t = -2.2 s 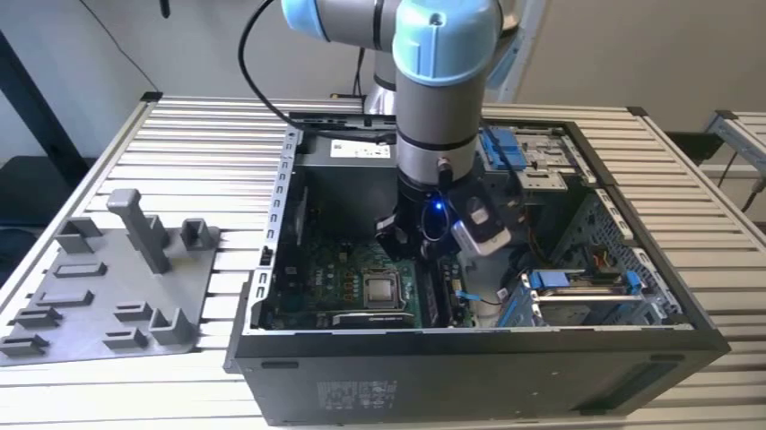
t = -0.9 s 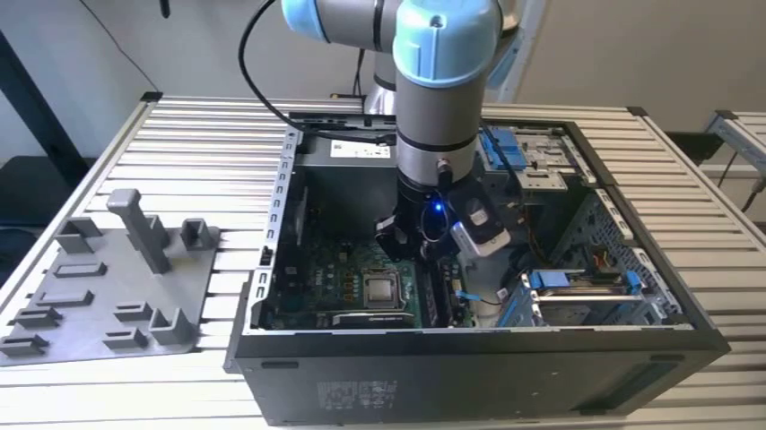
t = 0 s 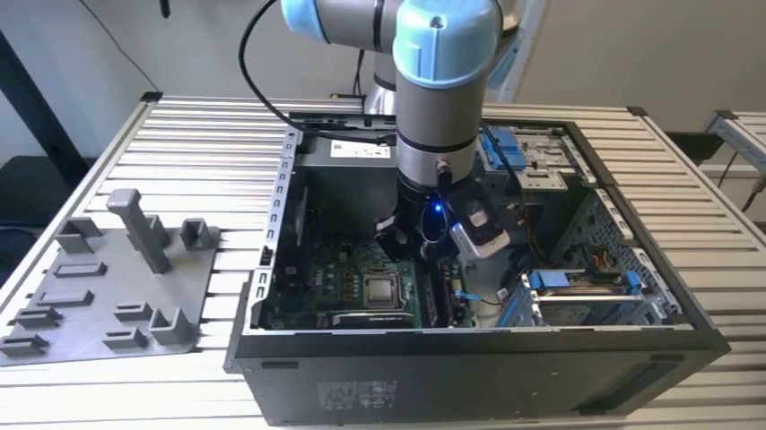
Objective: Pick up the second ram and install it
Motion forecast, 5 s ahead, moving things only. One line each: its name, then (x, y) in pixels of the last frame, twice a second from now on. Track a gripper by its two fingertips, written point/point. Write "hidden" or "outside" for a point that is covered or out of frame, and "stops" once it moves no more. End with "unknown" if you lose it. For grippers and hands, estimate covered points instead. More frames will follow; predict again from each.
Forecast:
gripper: (430, 270)/(425, 270) (430, 269)/(425, 270) (430, 270)/(425, 270) (430, 271)/(424, 272) (430, 273)/(424, 273) (430, 273)/(424, 273) (430, 273)/(423, 273) (434, 269)/(422, 269) (436, 260)/(424, 260) (438, 249)/(426, 249) (439, 247)/(427, 248)

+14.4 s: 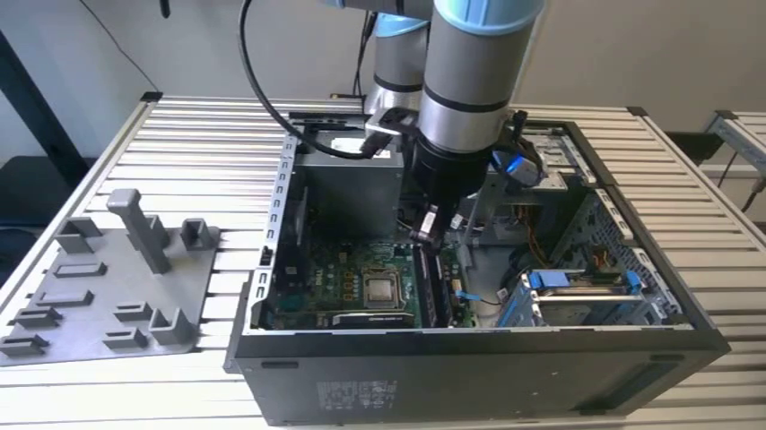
gripper: (432, 249)/(432, 249) (432, 250)/(432, 250) (431, 251)/(431, 251) (431, 252)/(431, 252) (431, 252)/(431, 253) (431, 253)/(431, 253) (431, 256)/(431, 256) (431, 261)/(431, 261) (430, 266)/(430, 266) stops

